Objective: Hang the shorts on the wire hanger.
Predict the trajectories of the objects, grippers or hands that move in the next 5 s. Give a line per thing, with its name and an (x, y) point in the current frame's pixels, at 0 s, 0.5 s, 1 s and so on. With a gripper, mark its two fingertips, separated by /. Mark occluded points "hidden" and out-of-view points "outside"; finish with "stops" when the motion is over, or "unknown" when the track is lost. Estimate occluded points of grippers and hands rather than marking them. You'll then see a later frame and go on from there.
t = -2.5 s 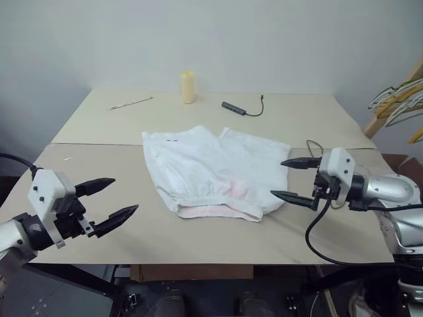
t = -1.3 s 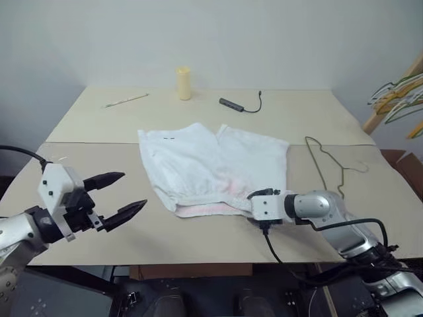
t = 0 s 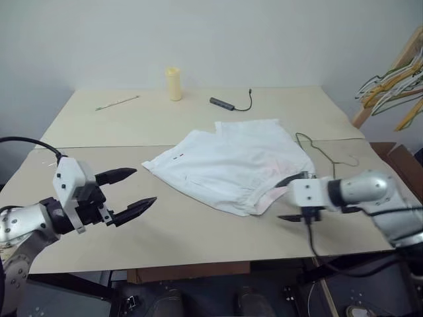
white shorts: (235, 165) (237, 164) (241, 164) (241, 173) (238, 173) (221, 175) (198, 186) (202, 177) (199, 125) (203, 65) (205, 148)
olive green wire hanger: (325, 163) (328, 164) (331, 165) (323, 163) (308, 159) (294, 155) (315, 162) (321, 166) (319, 164) (317, 161) (303, 158)
left gripper: (137, 170)/(157, 197) (140, 169)/(159, 197) (144, 174)/(161, 203) (161, 180)/(165, 207) (169, 186)/(169, 190) (134, 196)/(134, 200) (122, 241)/(122, 248) (142, 218)/(143, 224) (148, 128)/(149, 132) outside (158, 142)/(159, 154)
right gripper: (274, 186)/(277, 217) (251, 199)/(252, 209) (256, 204)/(256, 209) (270, 207)/(273, 214) (273, 206)/(276, 213) (256, 203)/(258, 210) (247, 195)/(251, 202) (245, 172)/(250, 177) (247, 117)/(247, 122) outside (261, 144)/(260, 150)

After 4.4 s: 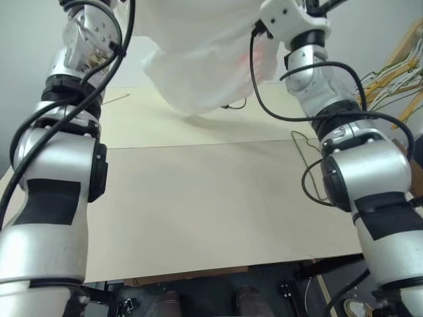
white shorts: (202, 46) (208, 142) (190, 173) (189, 192) (189, 203) (190, 206) (190, 208) (188, 208) stops
olive green wire hanger: (320, 162) (303, 157) (302, 159) (304, 160) (306, 160) (309, 162) (311, 162) (310, 161) (313, 167) (315, 180) (316, 182)
left gripper: outside (163, 125)/(163, 137) (138, 212)/(140, 221) (144, 249)/(148, 259) (142, 250)/(147, 265) (139, 219)/(143, 244) (161, 166)/(169, 190) (183, 163)/(192, 186) (184, 166)/(192, 190) (186, 171)/(193, 195) (184, 170)/(192, 194)
right gripper: outside (265, 134)/(264, 140) (244, 184)/(247, 190) (250, 201)/(253, 207) (263, 201)/(263, 211) (288, 182)/(280, 199) (315, 169)/(300, 177) (317, 176)/(310, 183) (316, 189)/(312, 194) (318, 204)/(314, 207) (312, 206)/(308, 209)

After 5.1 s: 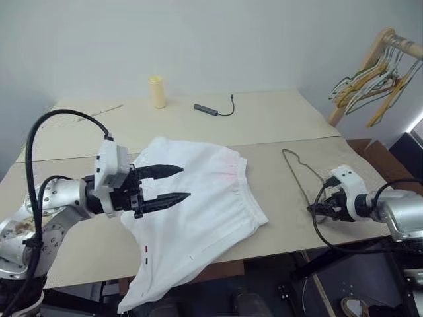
white shorts: (186, 209) (186, 209) (184, 209) (180, 209) (177, 211) (174, 211) (176, 211) (177, 211) (182, 209) stops
olive green wire hanger: (316, 182) (313, 182) (277, 153) (252, 120) (237, 123) (228, 129) (224, 140) (221, 154) (222, 160) (229, 160) (254, 165)
left gripper: (184, 170)/(191, 193) (186, 169)/(193, 193) (177, 143)/(186, 162) (165, 114)/(176, 126) (184, 139)/(193, 158) (200, 160)/(204, 173) (195, 166)/(197, 171) (189, 169)/(190, 173) (188, 170)/(189, 174) (184, 161)/(186, 172) (178, 152)/(182, 177)
right gripper: (310, 205)/(307, 209) (314, 210)/(311, 213) (307, 176)/(304, 180) (298, 135)/(295, 139) (284, 126)/(281, 131) (276, 125)/(274, 129) (272, 131)/(269, 145) (268, 139)/(263, 163) (256, 159)/(253, 177) (258, 172)/(256, 177) (277, 190)/(275, 195)

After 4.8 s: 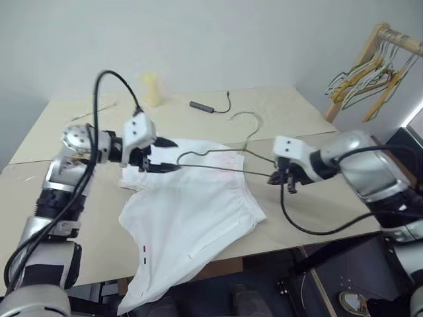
white shorts: (185, 209) (185, 209) (188, 208) (194, 207) (197, 206) (200, 205) (201, 205) (201, 205) (201, 200) (195, 198) (185, 202)
olive green wire hanger: (239, 159) (277, 175) (294, 180) (296, 178) (286, 178) (275, 178) (268, 175) (264, 171) (259, 156) (239, 147) (213, 149)
left gripper: (178, 146)/(182, 168) (178, 162)/(181, 190) (175, 171)/(180, 202) (173, 174)/(178, 206) (170, 173)/(176, 205) (167, 173)/(173, 205) (167, 174)/(175, 208) (167, 173)/(175, 207) (166, 166)/(174, 199) (160, 140)/(166, 175) (158, 119)/(161, 154)
right gripper: (270, 178)/(267, 183) (289, 208)/(286, 213) (297, 219)/(295, 223) (297, 216)/(294, 220) (292, 216)/(289, 220) (286, 216)/(284, 220) (278, 209)/(276, 213) (273, 203)/(271, 207) (270, 187)/(268, 191) (259, 173)/(257, 177) (245, 167)/(243, 171)

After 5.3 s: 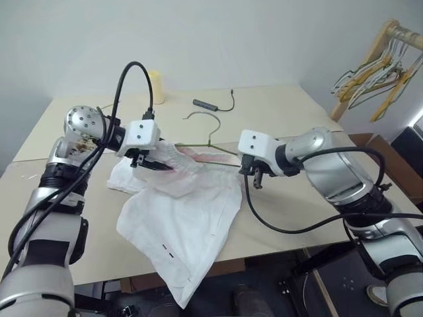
white shorts: (180, 205) (174, 205) (173, 205) (174, 205) (180, 203) (189, 201) (198, 199) (209, 190) (213, 184) (215, 185) (215, 190)
olive green wire hanger: (206, 151) (202, 147) (194, 137) (192, 136) (190, 141) (187, 147) (185, 153) (191, 151) (195, 144) (198, 144) (203, 152)
left gripper: (169, 145)/(174, 169) (167, 156)/(169, 160) (164, 159)/(166, 161) (162, 160)/(165, 163) (161, 164)/(163, 167) (157, 170)/(159, 173) (153, 175)/(155, 179) (162, 174)/(164, 177) (165, 168)/(167, 171) (168, 169)/(170, 171) (170, 172)/(173, 175)
right gripper: (241, 168)/(239, 172) (250, 159)/(244, 167) (281, 138)/(261, 157) (243, 175)/(228, 183) (231, 172)/(228, 175) (241, 166)/(238, 168) (251, 159)/(248, 162) (248, 160)/(245, 163) (247, 168)/(241, 179) (251, 154)/(239, 179) (251, 145)/(246, 173)

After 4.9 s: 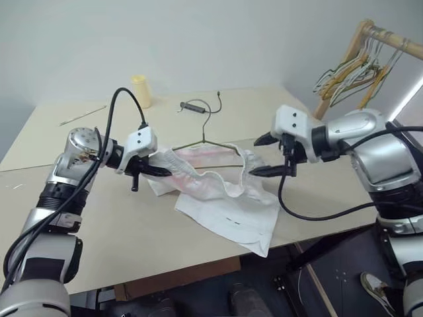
white shorts: (215, 190) (217, 190) (220, 189) (237, 188) (281, 185) (324, 182) (367, 168) (374, 179) (382, 189) (381, 198) (372, 207)
olive green wire hanger: (203, 152) (206, 152) (214, 149) (246, 145) (325, 140) (377, 135) (420, 119) hidden hidden hidden hidden
left gripper: (170, 172)/(172, 175) (172, 171)/(174, 174) (169, 157)/(177, 172) (174, 127)/(183, 154) (188, 70)/(208, 94) (194, 63)/(212, 85) (200, 54)/(216, 77) (201, 60)/(218, 83) (203, 65)/(220, 88) (194, 82)/(211, 106) (178, 109)/(195, 135)
right gripper: (253, 145)/(248, 172) (241, 147)/(238, 175) (250, 163)/(247, 177) (272, 177)/(269, 183) (319, 181)/(315, 185) (363, 180)/(360, 184) (400, 166)/(397, 170) (402, 170)/(398, 174) (403, 173)/(400, 178) (384, 152)/(378, 161) (334, 132)/(322, 149)

